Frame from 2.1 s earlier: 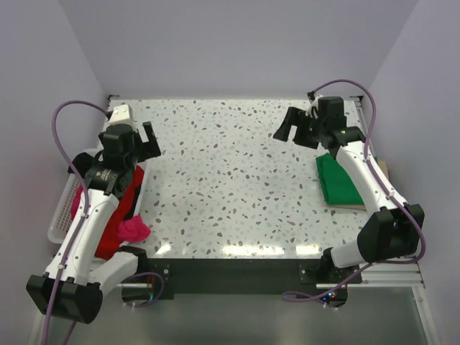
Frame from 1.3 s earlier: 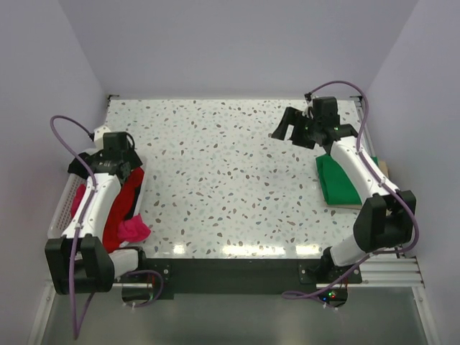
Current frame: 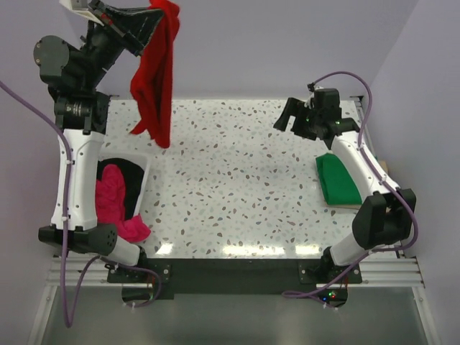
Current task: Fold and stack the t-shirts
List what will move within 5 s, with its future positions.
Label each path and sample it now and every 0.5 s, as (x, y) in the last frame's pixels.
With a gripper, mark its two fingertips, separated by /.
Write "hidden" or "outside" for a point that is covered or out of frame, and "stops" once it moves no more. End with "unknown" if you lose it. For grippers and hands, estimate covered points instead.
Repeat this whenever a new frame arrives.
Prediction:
red t-shirt: (155, 76) (251, 153) (253, 162) (253, 162) (248, 161) (239, 159) (237, 158) (237, 158) (237, 149) (234, 120) (238, 142)
robot's left gripper: (157, 9)/(157, 9) (174, 96)/(188, 92) (190, 151)/(206, 147) (215, 147)/(231, 145) (220, 154)/(220, 154) (199, 147)/(199, 147) (201, 148)/(201, 148) (199, 149)/(199, 149) (203, 132)/(203, 132) (162, 122)/(164, 121) (185, 134)/(194, 131)
robot's right gripper: (275, 125)/(295, 131) (287, 135)/(310, 141) (289, 158)/(310, 164) (292, 163)/(311, 170) (292, 166)/(311, 173) (292, 167)/(307, 172) (286, 163)/(294, 166) (285, 168)/(291, 170) (293, 150)/(294, 150) (320, 112)/(320, 112) (304, 158)/(304, 158)

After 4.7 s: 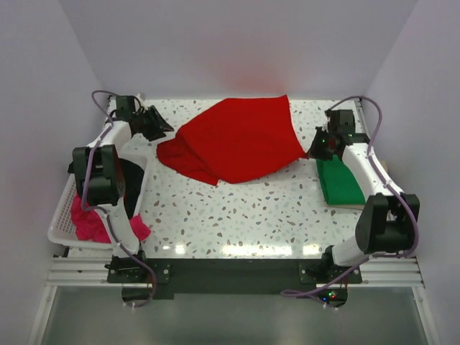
red t-shirt: (236, 140) (239, 144) (239, 144) (239, 144) (239, 144) (237, 139) (230, 120) (226, 110) (237, 141) (232, 100) (230, 91)
robot's left gripper: (166, 134)/(173, 129) (209, 153)/(219, 154) (208, 183)/(217, 185) (211, 183)/(219, 185) (214, 183)/(214, 183) (179, 162)/(179, 162) (136, 95)/(136, 95) (86, 37)/(86, 37) (155, 40)/(155, 40) (125, 13)/(125, 13) outside
robot's right gripper: (307, 154)/(307, 154) (302, 154)/(302, 154) (299, 155)/(299, 155) (298, 155)/(298, 155) (298, 155)/(298, 156) (307, 146)/(307, 147) (331, 105)/(331, 105) (367, 68)/(367, 68) (332, 80)/(332, 80) (359, 50)/(359, 50) (404, 37)/(404, 37)

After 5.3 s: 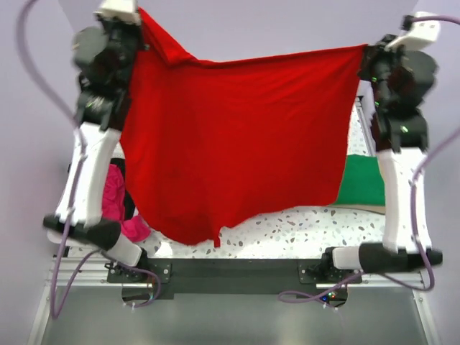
red t-shirt: (234, 137) (236, 162) (234, 177) (234, 178) (237, 169) (241, 159) stops
robot's left gripper: (138, 10)/(138, 10) (183, 94)/(202, 99) (177, 127)/(197, 124) (176, 155)/(196, 151) (183, 141)/(202, 138) (200, 126)/(216, 124) (165, 123)/(181, 117) (175, 143)/(188, 139) (181, 148)/(185, 147) (176, 149)/(176, 149) (163, 150)/(163, 150)
robot's right gripper: (366, 47)/(366, 47) (298, 115)/(317, 117) (295, 112)/(316, 114) (282, 154)/(301, 158) (282, 152)/(300, 158) (286, 142)/(305, 148) stops

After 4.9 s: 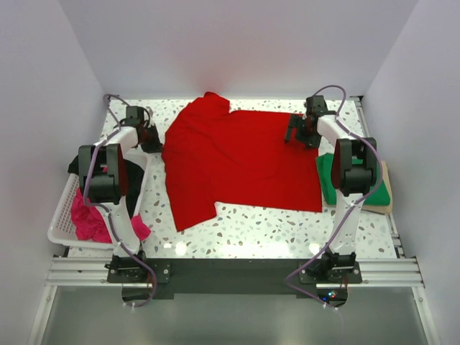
red t-shirt: (239, 159) (238, 159) (238, 159) (238, 159) (237, 153) (237, 147) stops
robot's left gripper: (163, 150)/(163, 150) (154, 143)/(164, 140) (179, 143)/(192, 139) (176, 147)/(188, 142) (179, 128)/(191, 124) (177, 122)/(191, 118) (173, 177)/(183, 175) (170, 196)/(177, 194) (171, 201)/(176, 200) stops
robot's right gripper: (286, 143)/(306, 148) (287, 142)/(306, 147) (286, 146)/(306, 150) (286, 150)/(306, 155) (283, 138)/(302, 144) (279, 132)/(297, 138) (285, 137)/(302, 143) (285, 156)/(301, 161) (286, 159)/(302, 164) (301, 179)/(312, 182) (310, 186)/(320, 189)

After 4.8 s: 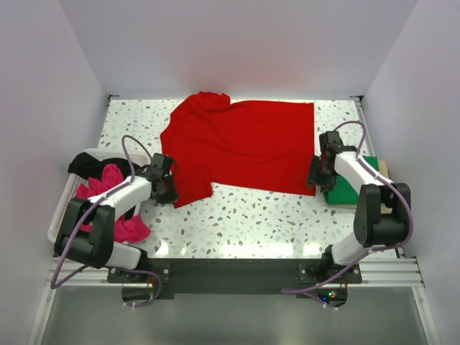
red t-shirt: (236, 146) (236, 147) (237, 148) (237, 153) (237, 157) (239, 152) (240, 147) (241, 142) stops
robot's left gripper: (175, 201)/(175, 201) (174, 203)/(174, 203) (172, 199)/(172, 199) (168, 202)/(168, 202) (171, 205)/(171, 205) (184, 161)/(184, 161) (190, 129)/(190, 129) (189, 115)/(189, 115) (188, 113)/(188, 113) (188, 110)/(188, 110) (176, 119)/(188, 117)
robot's right gripper: (309, 187)/(320, 190) (310, 192)/(318, 194) (311, 193)/(312, 193) (311, 205)/(312, 205) (311, 213)/(311, 213) (306, 191)/(306, 191) (308, 175)/(308, 175) (312, 165)/(313, 166) (314, 162)/(314, 162) (314, 159)/(314, 159) (303, 143)/(315, 150)

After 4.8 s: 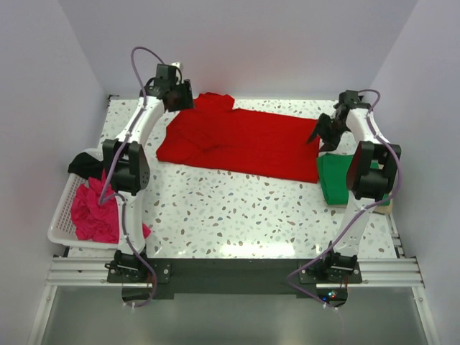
robot's left gripper: (183, 109)/(194, 106) (168, 144)/(180, 141) (169, 158)/(180, 154) (164, 157)/(176, 155) (178, 138)/(190, 136) (199, 145)/(209, 143) (209, 145)/(212, 145) (216, 139)/(216, 139) (220, 140)/(220, 140) (224, 135)/(224, 135) (225, 130)/(230, 130)
robot's right gripper: (307, 144)/(319, 151) (284, 160)/(296, 166) (284, 170)/(296, 176) (285, 170)/(297, 176) (288, 166)/(300, 172) (280, 160)/(293, 165) (277, 161)/(290, 166) stops

